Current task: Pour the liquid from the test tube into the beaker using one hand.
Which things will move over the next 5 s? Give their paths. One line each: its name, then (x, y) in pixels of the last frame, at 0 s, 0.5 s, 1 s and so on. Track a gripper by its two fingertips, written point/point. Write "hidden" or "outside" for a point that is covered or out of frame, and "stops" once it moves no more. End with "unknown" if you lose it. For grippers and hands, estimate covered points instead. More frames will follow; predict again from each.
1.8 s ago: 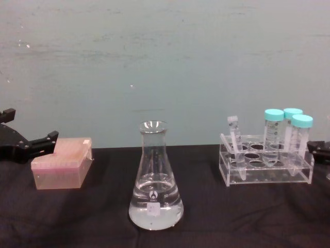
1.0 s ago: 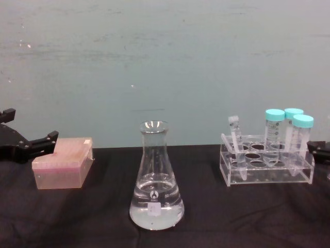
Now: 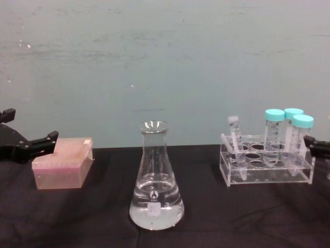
right gripper: (306, 141)/(329, 119) (280, 121)/(311, 100) (261, 111)/(292, 93) (248, 109)/(276, 93) (238, 113)/(264, 99) (228, 121)/(253, 108) (223, 125)/(248, 110) (221, 125)/(246, 110) (221, 115)/(247, 100) (220, 118)/(245, 102) (218, 124)/(243, 108)

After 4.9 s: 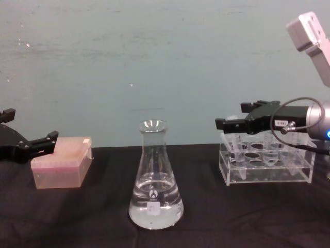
clear uncapped test tube: (238, 147) (238, 147) (238, 147) (238, 147) (238, 147) (239, 145) (239, 143) (238, 132) (237, 107) (231, 89) (221, 78)
right gripper: (218, 123)/(243, 107) (218, 128)/(243, 112) (218, 131)/(243, 115) (219, 130)/(242, 116) (222, 128)/(238, 117) (226, 125)/(237, 119) (227, 123)/(237, 117) (227, 112)/(237, 106) (226, 86)/(237, 81) (219, 70)/(230, 63) (207, 62)/(216, 51)

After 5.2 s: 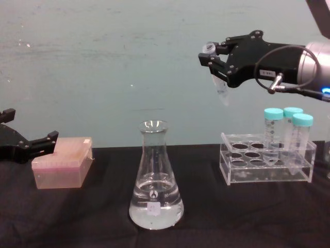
clear uncapped test tube: (218, 74) (211, 75) (202, 86) (198, 91) (191, 92) (186, 94) (184, 95) (183, 94) (181, 93) stops
right gripper: (202, 58)/(211, 47) (192, 63)/(200, 50) (181, 81)/(187, 66) (177, 89)/(182, 74) (169, 93)/(173, 77) (163, 96)/(167, 80) (161, 98)/(164, 82) (159, 99)/(161, 83) (157, 101)/(158, 85) (155, 103)/(156, 87) (156, 104)/(156, 87)

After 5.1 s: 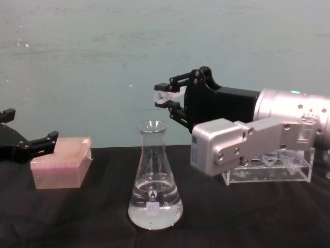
clear uncapped test tube: (180, 90) (179, 89) (180, 87) (181, 86) (181, 85) (185, 81) (211, 75) (247, 69) (247, 86) (241, 100) (237, 113)
right gripper: (156, 103)/(156, 87) (156, 102)/(156, 86) (157, 101)/(156, 85) (157, 101)/(156, 85) (157, 100)/(156, 84) (160, 94)/(161, 77) (191, 72)/(196, 59) (234, 51)/(244, 43) (238, 64)/(250, 59) (231, 77)/(242, 73) (228, 90)/(239, 86)

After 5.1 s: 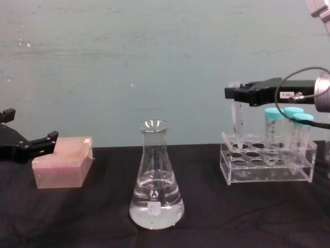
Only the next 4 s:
clear uncapped test tube: (237, 115) (237, 125) (238, 128) (238, 131) (241, 143) (241, 143) (239, 144) (241, 143) (242, 143)
right gripper: (227, 93)/(238, 88) (227, 103)/(237, 99) (227, 107)/(238, 102) (228, 110)/(238, 105) (223, 113)/(237, 104) (219, 115)/(241, 102) stops

